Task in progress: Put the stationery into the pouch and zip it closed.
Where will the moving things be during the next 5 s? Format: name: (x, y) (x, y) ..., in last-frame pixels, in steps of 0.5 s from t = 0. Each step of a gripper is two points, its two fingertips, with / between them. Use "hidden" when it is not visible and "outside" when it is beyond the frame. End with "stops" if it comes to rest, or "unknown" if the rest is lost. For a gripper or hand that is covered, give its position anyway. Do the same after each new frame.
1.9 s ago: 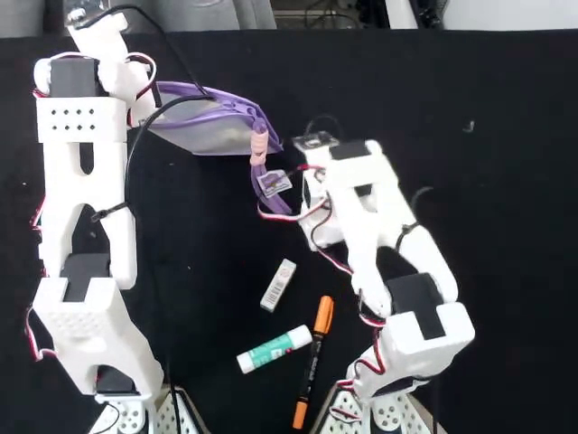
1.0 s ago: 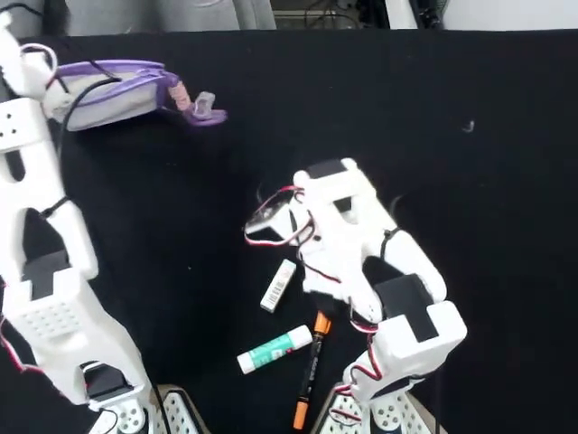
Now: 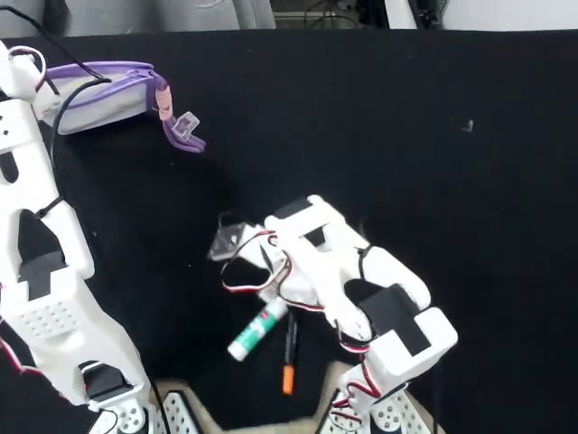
purple-trimmed mesh pouch: (98, 96) (98, 96) (90, 97) (81, 98) (80, 99) (79, 99) (128, 83) (191, 99) (196, 105) (202, 111) (206, 116)
orange and black marker: (292, 329) (230, 305) (230, 305) (231, 304) (239, 299) (247, 295) (275, 203) (312, 116) (305, 103) (297, 91) (289, 82)
white and teal eraser: (269, 276) (204, 255) stops
green and white glue stick: (257, 329) (198, 318) stops
left gripper: (40, 116)/(45, 98) (40, 116)/(45, 98) (33, 119)/(38, 100) (25, 121)/(30, 102) (24, 122)/(29, 103) (23, 123)/(28, 104) (69, 99)/(74, 81) (131, 108)/(139, 91) (137, 113)/(146, 96) (144, 118)/(153, 101) (149, 122)/(158, 105)
right gripper: (287, 303)/(309, 278) (253, 242)/(276, 226) (240, 248)/(265, 235) (229, 252)/(256, 241) (235, 247)/(257, 240) (240, 243)/(259, 240) (272, 148)/(292, 147) (318, 54)/(340, 56) (317, 35)/(343, 36) (317, 15)/(346, 16) (313, 2)/(346, 2)

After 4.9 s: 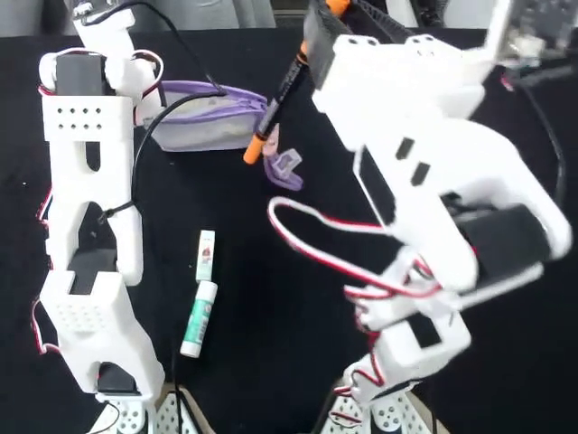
purple-trimmed mesh pouch: (206, 116) (206, 116) (206, 116) (205, 116) (204, 116) (204, 116) (199, 116) (194, 116) (194, 116) (189, 115) (182, 114)
orange and black marker: (291, 81) (282, 85) (274, 88) (268, 74) (248, 64) (217, 98) (204, 108) (199, 111) (199, 111) (186, 121) (181, 122)
left gripper: (149, 122)/(158, 105) (149, 122)/(158, 105) (149, 122)/(158, 105) (148, 122)/(157, 105) (145, 122)/(154, 105) (145, 122)/(154, 105) (139, 123)/(148, 106) (133, 123)/(142, 106) (133, 123)/(142, 106) (129, 123)/(138, 106) (123, 123)/(131, 106)
right gripper: (316, 0)/(349, 0) (303, 8)/(334, 8) (289, 17)/(320, 15) (285, 13)/(317, 12) (266, 20)/(300, 18) (219, 70)/(246, 56) (201, 89)/(219, 75) (218, 87)/(277, 49) (219, 87)/(278, 49) (202, 75)/(255, 46) (222, 74)/(284, 48)

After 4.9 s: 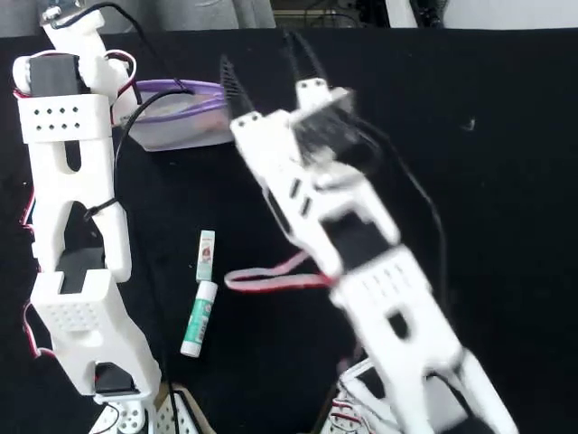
white and teal eraser: (206, 256) (206, 256) (206, 256) (206, 256) (207, 256) (213, 254) (228, 224) (230, 156) (201, 107) (183, 88) (179, 81)
left gripper: (124, 123)/(133, 106) (118, 123)/(126, 106) (113, 123)/(121, 106) stops
right gripper: (223, 56)/(287, 30) (219, 147)/(271, 121) (210, 226)/(251, 203) (196, 250)/(234, 233) (195, 262)/(230, 249) (202, 249)/(225, 243) (218, 213)/(241, 208) (219, 148)/(245, 138) (186, 104)/(211, 88) (168, 86)/(191, 68) (163, 79)/(185, 60)

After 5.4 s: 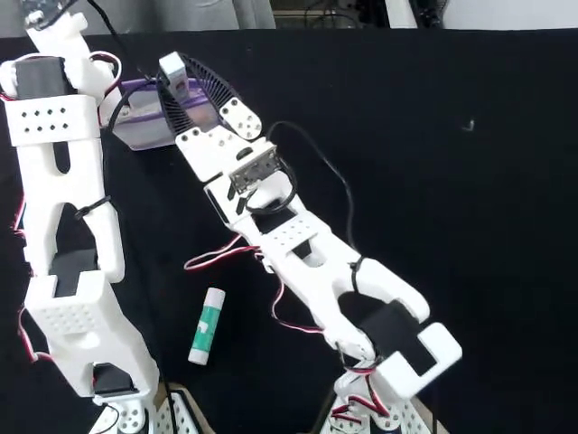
purple-trimmed mesh pouch: (173, 112) (174, 111) (175, 110) (172, 111) (168, 110) (157, 107) (147, 103) (147, 103) (147, 103) (147, 103) (162, 102)
orange and black marker: (172, 122) (173, 121) (173, 119) hidden hidden hidden (150, 113) (150, 113) (150, 113) (150, 113) (163, 112)
white and teal eraser: (175, 76) (178, 85) (185, 95) (199, 135) (235, 279) (246, 274) (256, 269) hidden hidden hidden hidden
left gripper: (113, 127)/(121, 109) (113, 127)/(121, 109) (113, 127)/(121, 109) (112, 127)/(120, 109) (108, 126)/(116, 109) (97, 123)/(105, 106) (87, 120)/(93, 103) (87, 120)/(93, 103) (87, 120)/(93, 103) (87, 120)/(93, 103) (102, 117)/(109, 99)
right gripper: (159, 73)/(181, 54) (159, 79)/(180, 59) (162, 82)/(184, 60) (164, 73)/(196, 49) (170, 75)/(216, 51) (213, 150)/(255, 127) (257, 224)/(294, 204) (252, 240)/(283, 222) (247, 256)/(272, 239) (241, 271)/(261, 257) (258, 227)/(279, 215)

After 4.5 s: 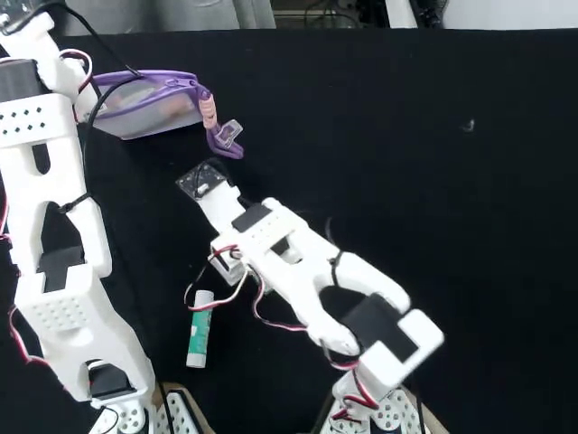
purple-trimmed mesh pouch: (147, 103) (162, 102) (177, 101) (204, 104) (221, 106) (222, 107) (219, 107) (201, 108) (164, 105) (136, 105) (110, 104)
orange and black marker: (150, 113) (163, 112) (176, 111) (204, 115) (220, 119) (221, 120) hidden hidden (163, 112) (136, 112) (111, 112)
white and teal eraser: hidden hidden hidden (276, 104) (266, 78) (246, 81) (231, 85) hidden hidden hidden hidden
left gripper: (87, 120)/(93, 103) (102, 117)/(109, 99) (117, 113)/(125, 96) (147, 112)/(156, 95) (164, 114)/(173, 97) (165, 116)/(174, 99) (162, 117)/(171, 99) (142, 116)/(151, 99) (103, 116)/(111, 99) (75, 119)/(81, 101) (51, 122)/(56, 104)
right gripper: (241, 271)/(261, 257) (258, 227)/(279, 215) (274, 183)/(297, 174) (263, 85)/(290, 75) (262, 52)/(287, 44) (243, 62)/(265, 53) (222, 74)/(247, 63) (223, 77)/(268, 58) (242, 85)/(274, 68) (224, 176)/(255, 158) (206, 243)/(236, 221)

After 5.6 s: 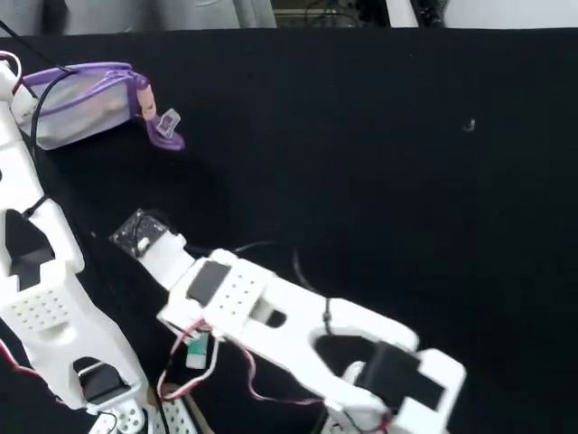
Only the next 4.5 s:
purple-trimmed mesh pouch: (81, 104) (81, 104) (81, 104) (114, 102) (171, 99) (205, 105) (211, 108) (208, 108) stops
orange and black marker: (82, 112) (82, 112) (82, 112) (114, 111) (171, 106) hidden hidden hidden hidden hidden
green and white glue stick: (200, 329) (204, 330) (216, 344) (231, 287) (242, 191) (228, 127) (224, 99) (213, 92) (216, 84) hidden
left gripper: (23, 126)/(28, 107) (23, 126)/(28, 107) (23, 126)/(28, 107) (57, 118)/(62, 99) (113, 110)/(121, 93) (147, 112)/(156, 95) (154, 115)/(163, 98) (150, 117)/(159, 100) stops
right gripper: (185, 318)/(214, 293) (192, 325)/(216, 305) (194, 331)/(214, 315) (209, 269)/(231, 256) (225, 162)/(254, 149) (220, 105)/(249, 88) (221, 90)/(251, 72) (208, 85)/(236, 68) (207, 79)/(234, 62) (204, 84)/(244, 60)

